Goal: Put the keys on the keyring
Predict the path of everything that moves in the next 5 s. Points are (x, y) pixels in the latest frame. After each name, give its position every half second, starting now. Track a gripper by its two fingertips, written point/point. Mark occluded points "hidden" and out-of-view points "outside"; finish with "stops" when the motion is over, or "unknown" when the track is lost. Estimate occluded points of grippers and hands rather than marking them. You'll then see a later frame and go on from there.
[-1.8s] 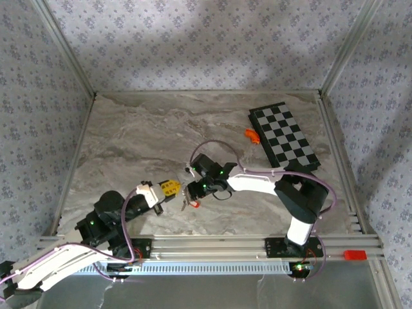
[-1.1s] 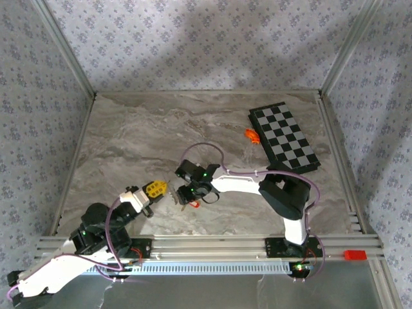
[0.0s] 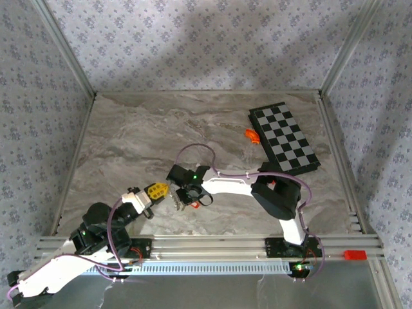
key with red tag: (192, 205) (191, 207) (192, 206) (194, 206) (199, 205) stops
robot's right gripper: (186, 199)/(191, 196) (187, 200)/(191, 198) (188, 199)/(191, 197) (192, 198)/(193, 197) (197, 197)/(198, 197) (200, 197)/(205, 195) (201, 195)/(207, 193) (204, 199)/(212, 199) (200, 197)/(207, 198) stops

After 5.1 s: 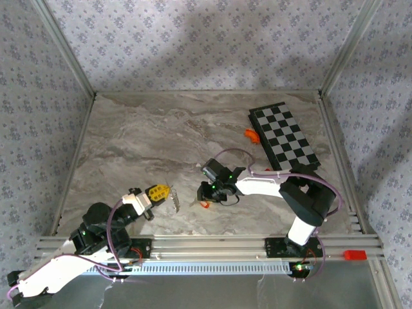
key with red tag: (200, 203) (200, 203) (199, 204) (198, 204) (199, 204) (199, 205) (204, 202) (208, 201) stops

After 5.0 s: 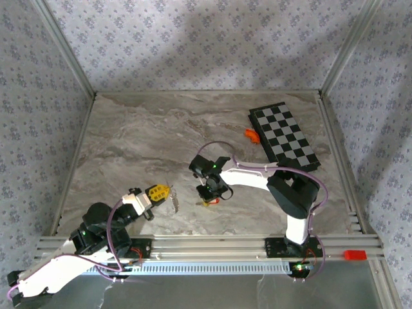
metal keyring holder: (174, 197) (174, 197) (174, 197) (174, 197) (174, 197) (177, 199) (187, 203) (189, 201) stops
key with red tag: (210, 202) (210, 202) (211, 203) (212, 203) (210, 200) (203, 190) (199, 194) (199, 195) stops
robot's left gripper: (169, 187)/(169, 187) (169, 187)/(169, 187) (169, 187)/(169, 187) (169, 187)/(169, 187) (169, 187)/(169, 187) (176, 190)/(176, 190) (182, 194)/(182, 194) (186, 193)/(186, 193) stops
robot's right gripper: (207, 199)/(209, 198) (208, 199)/(210, 198) (208, 199)/(210, 198) (209, 199)/(210, 198) (209, 197)/(209, 197) (204, 182)/(204, 182) (202, 191)/(202, 190) (200, 191)/(200, 191) (198, 193)/(198, 192) stops

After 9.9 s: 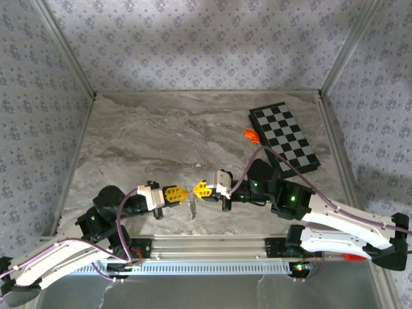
robot's right gripper: (195, 191)/(195, 191) (195, 191)/(195, 191) (194, 192)/(194, 192) (194, 195)/(194, 195) (195, 201)/(195, 201) (198, 198)/(198, 198) (198, 199)/(198, 199) (201, 206)/(201, 198) (203, 192)/(204, 184) (198, 195)/(199, 186) (195, 194)/(195, 187)

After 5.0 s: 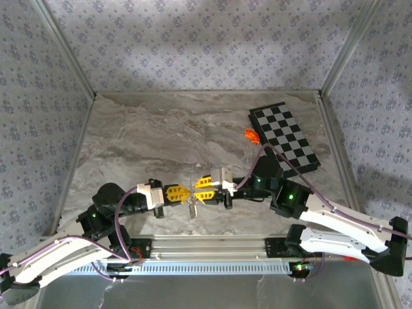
robot's left gripper: (191, 191)/(191, 191) (192, 191)/(192, 191) (193, 180)/(195, 186) (195, 184)/(195, 187) (194, 187)/(194, 187) (196, 189)/(196, 189) (193, 184)/(195, 189) (194, 186)/(195, 189) (194, 183)/(195, 190) (194, 184)/(195, 189) (195, 187)/(195, 187)

